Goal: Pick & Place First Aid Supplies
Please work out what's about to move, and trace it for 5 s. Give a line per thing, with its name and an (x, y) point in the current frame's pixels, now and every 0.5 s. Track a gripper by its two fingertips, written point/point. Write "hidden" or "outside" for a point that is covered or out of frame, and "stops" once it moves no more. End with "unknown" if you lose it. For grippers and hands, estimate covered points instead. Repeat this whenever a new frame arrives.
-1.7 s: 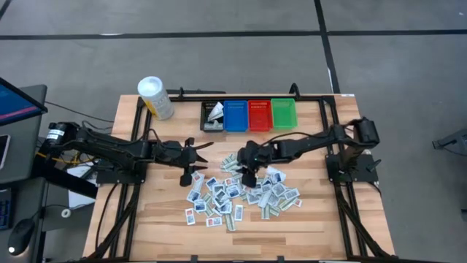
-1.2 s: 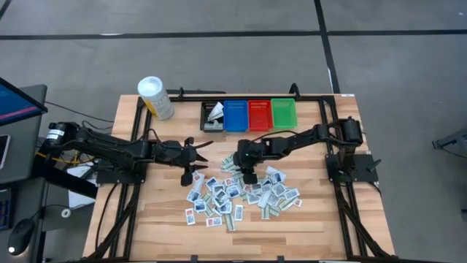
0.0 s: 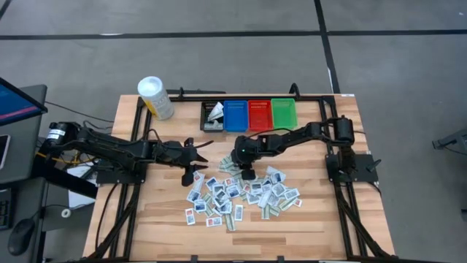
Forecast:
robot's left gripper: (208, 162)/(208, 167) (208, 162)/(208, 167) (208, 161)/(208, 167) (208, 161)/(208, 166) (208, 161)/(208, 166) (208, 161)/(208, 166) (208, 158)/(209, 163) (209, 148)/(210, 151) (213, 151)/(214, 152) (218, 156)/(219, 157) (218, 156)/(219, 157)
robot's right gripper: (237, 169)/(236, 165) (235, 164)/(235, 161) (232, 160)/(232, 157) (237, 168)/(236, 165) (239, 167)/(239, 167) (235, 164)/(235, 164) (228, 159)/(228, 159) (227, 157)/(227, 157) stops

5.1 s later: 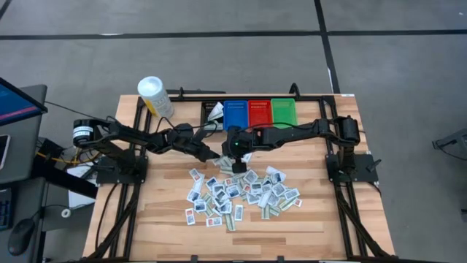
wrapped adhesive bandage: (221, 158) (221, 157) (221, 157) (221, 157) (222, 156) (222, 155) (223, 154) (223, 153) (216, 129) (205, 105) (205, 105)
robot's left gripper: (218, 156)/(219, 157) (218, 156)/(219, 157) (219, 157)/(219, 157) (218, 157)/(219, 157) (218, 157)/(218, 157) (218, 157)/(218, 157) (219, 156)/(219, 157) (219, 156)/(219, 156) (217, 135)/(217, 135) (200, 103)/(200, 103) (207, 111)/(207, 111)
robot's right gripper: (224, 154)/(224, 154) (224, 153)/(224, 153) (224, 153)/(224, 153) (224, 154)/(224, 151) (230, 150)/(230, 144) (238, 135)/(239, 129) (256, 127)/(257, 122) (270, 130)/(272, 126) stops

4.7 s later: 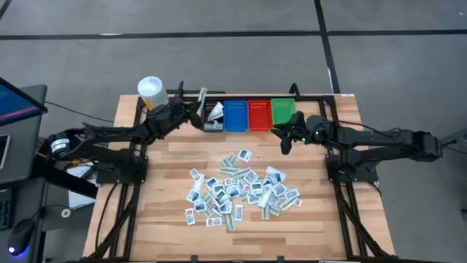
wrapped adhesive bandage: (201, 99) (207, 109) (213, 119) stops
robot's left gripper: (201, 103)/(202, 103) (209, 114)/(209, 115) (209, 115)/(211, 116) (210, 118)/(212, 119) (216, 126)/(217, 129) (209, 137)/(208, 140) (207, 155)/(206, 159) (205, 166)/(204, 170) (205, 174)/(204, 178) (207, 182)/(206, 185) (207, 182)/(207, 186)
robot's right gripper: (271, 130)/(273, 126) (271, 130)/(273, 126) (270, 130)/(272, 126) (271, 130)/(273, 127) (269, 135)/(271, 131) (269, 152)/(269, 148) (276, 174)/(275, 169) (294, 193)/(293, 188) (290, 205)/(288, 200) (287, 209)/(284, 204) (287, 208)/(284, 205)

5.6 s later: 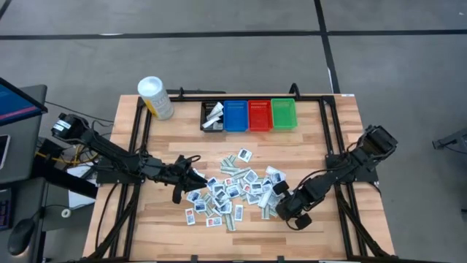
wrapped adhesive bandage: hidden hidden hidden hidden (227, 185) (220, 179) (218, 175) stops
robot's left gripper: (207, 182)/(207, 186) (207, 182)/(207, 186) (208, 182)/(207, 185) (208, 181)/(207, 185) (208, 179)/(207, 183) (208, 172)/(207, 177) (213, 158)/(211, 170) (216, 165)/(214, 176) (222, 166)/(219, 177) (221, 169)/(219, 177) (220, 172)/(220, 174)
robot's right gripper: (282, 210)/(282, 210) (279, 213)/(279, 213) (267, 203)/(267, 203) (243, 188)/(243, 188) (225, 185)/(225, 185) (219, 179)/(219, 179) (218, 177)/(218, 177) (217, 175)/(217, 175) stops

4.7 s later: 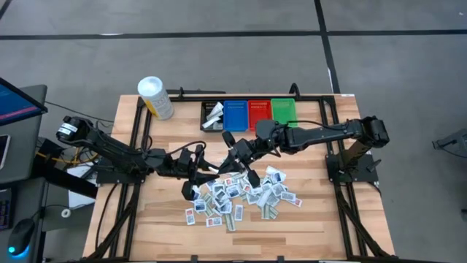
wrapped adhesive bandage: (217, 172) (217, 172) (216, 172) (214, 149) (211, 126) (211, 112) stops
robot's left gripper: (221, 170)/(220, 176) (220, 173)/(220, 173) (220, 173)/(220, 173) (220, 169)/(219, 169) (217, 143)/(217, 143) (211, 115)/(211, 115) (214, 119)/(214, 119) (213, 118)/(214, 119) (213, 118)/(214, 119) (212, 117)/(215, 120) (217, 128)/(219, 131)
robot's right gripper: (216, 173)/(216, 173) (216, 173)/(216, 173) (219, 178)/(215, 171) (221, 168)/(217, 159) (231, 157)/(230, 149) (231, 154)/(232, 146) (230, 156)/(232, 148) (230, 156)/(232, 148) (230, 156)/(232, 148) (230, 156)/(232, 148) (231, 161)/(232, 153)

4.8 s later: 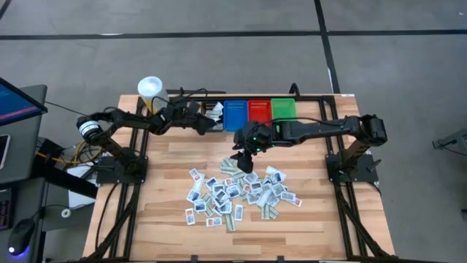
wrapped adhesive bandage: (242, 173) (242, 173) (242, 173) (242, 173) (242, 173) (241, 173) (241, 173) (240, 173) (240, 173) (238, 172) (232, 169)
robot's left gripper: (214, 122)/(217, 125) (221, 135)/(222, 139) (222, 149)/(221, 154) (217, 178)/(215, 182) (215, 187)/(213, 192) stops
robot's right gripper: (230, 158)/(232, 150) (231, 166)/(232, 157) (237, 165)/(238, 158) (244, 167)/(245, 159) (243, 168)/(244, 161) (245, 172)/(245, 166) (245, 172)/(246, 166) (246, 171)/(246, 169) (246, 171)/(246, 171) (244, 171)/(244, 170) (234, 167)/(234, 167)

